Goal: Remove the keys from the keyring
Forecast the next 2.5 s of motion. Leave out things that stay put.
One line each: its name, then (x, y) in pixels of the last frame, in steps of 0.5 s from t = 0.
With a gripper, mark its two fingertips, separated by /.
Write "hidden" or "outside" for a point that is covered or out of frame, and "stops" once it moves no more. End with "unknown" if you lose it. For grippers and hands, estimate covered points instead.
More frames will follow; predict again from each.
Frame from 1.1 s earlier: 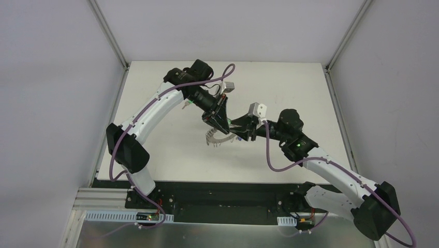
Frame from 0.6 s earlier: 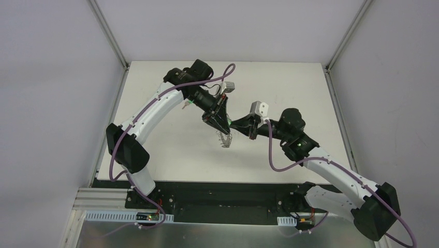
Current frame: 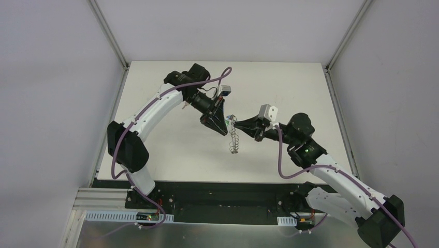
large metal keyring: (233, 134) (235, 132) (254, 116) (281, 95) (303, 96) (308, 98)
key with green tag: (226, 123) (221, 118) (209, 115) (198, 115) stops
key with blue tag: (230, 120) hidden hidden hidden hidden (309, 105)
robot's left gripper: (228, 131)/(229, 131) (229, 130)/(229, 130) (203, 113)/(205, 112) (184, 109)/(196, 105) (176, 98)/(194, 92) (157, 91)/(179, 90)
robot's right gripper: (234, 123)/(234, 123) (233, 121)/(233, 121) (257, 108)/(257, 108) (288, 85)/(288, 85) (303, 66)/(322, 71) (317, 61)/(342, 65)

